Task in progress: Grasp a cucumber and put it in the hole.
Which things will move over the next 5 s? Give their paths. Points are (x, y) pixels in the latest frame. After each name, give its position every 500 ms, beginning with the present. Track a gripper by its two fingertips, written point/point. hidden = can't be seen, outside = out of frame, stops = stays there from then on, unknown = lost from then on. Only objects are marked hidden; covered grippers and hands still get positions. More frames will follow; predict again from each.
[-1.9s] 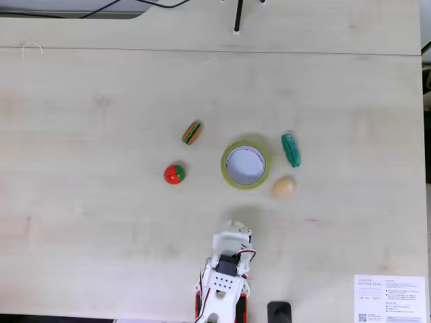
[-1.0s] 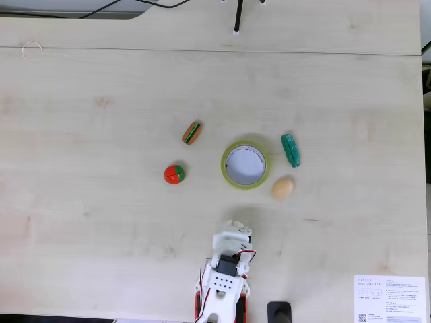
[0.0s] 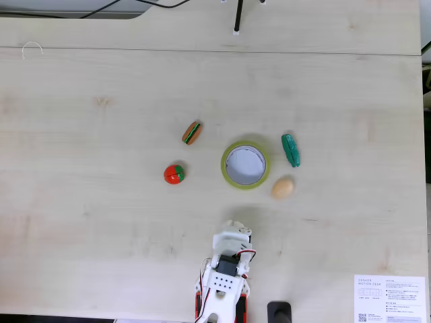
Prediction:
gripper: (235, 226)/(235, 226) (239, 213)/(239, 213) (267, 179)/(267, 179) (280, 166)/(280, 166) (278, 169)/(284, 168) (282, 163)/(303, 161) (291, 156)/(310, 155) (286, 154)/(298, 153) (285, 153)/(301, 151) (281, 154)/(289, 153) (279, 154)/(285, 154)

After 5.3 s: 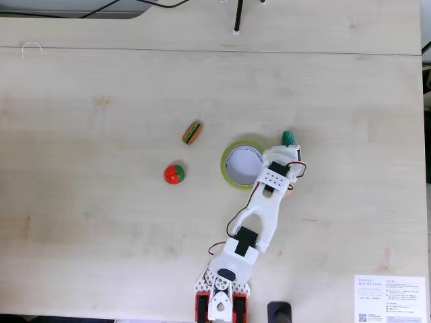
green toy cucumber: (289, 147) (284, 149) (302, 137) (305, 135) (294, 134) (249, 139) (234, 153) (236, 153) (239, 154) (240, 161) (240, 166)
gripper: (279, 155)/(285, 154) (277, 154)/(283, 153) (300, 141)/(306, 140) (302, 141)/(308, 141) (292, 139)/(298, 140) (247, 141)/(254, 141) (230, 154)/(236, 154) (230, 156)/(236, 156) (237, 154)/(243, 154) (237, 160)/(278, 158) (236, 162)/(271, 161)

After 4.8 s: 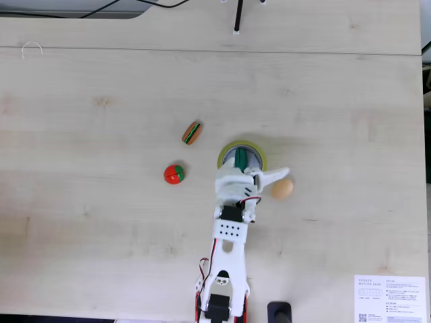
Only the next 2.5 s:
gripper: (237, 160)/(276, 158) (242, 172)/(253, 172) (243, 190)/(243, 190) (240, 202)/(240, 202) (235, 220)/(235, 220) (235, 220)/(235, 220)

